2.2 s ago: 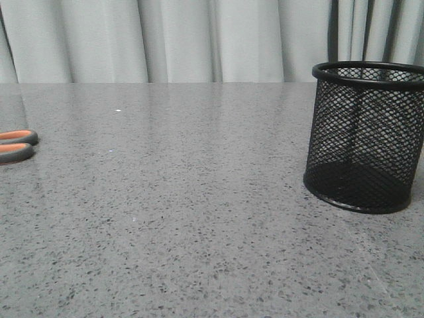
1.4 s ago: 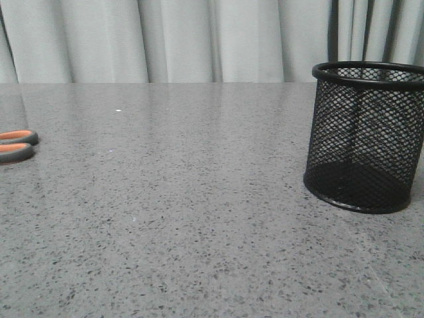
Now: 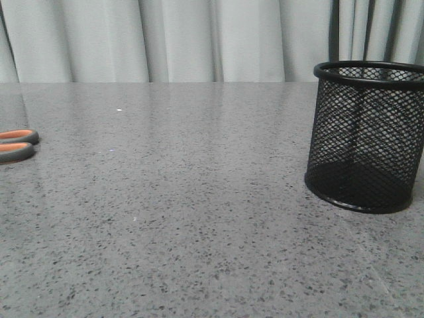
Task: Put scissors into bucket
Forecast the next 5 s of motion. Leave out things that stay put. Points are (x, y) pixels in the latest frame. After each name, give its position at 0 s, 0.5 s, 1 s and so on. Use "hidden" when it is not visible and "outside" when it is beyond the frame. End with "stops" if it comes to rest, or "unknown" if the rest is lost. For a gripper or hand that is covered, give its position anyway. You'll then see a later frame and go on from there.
grey and orange scissors: (15, 146) (15, 146) (15, 146) (16, 142) (17, 139) (21, 137) (35, 61) hidden hidden hidden hidden

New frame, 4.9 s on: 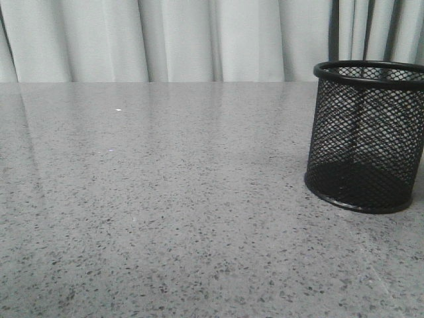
grey and orange scissors: hidden hidden (407, 46) (392, 101) (395, 105) stops

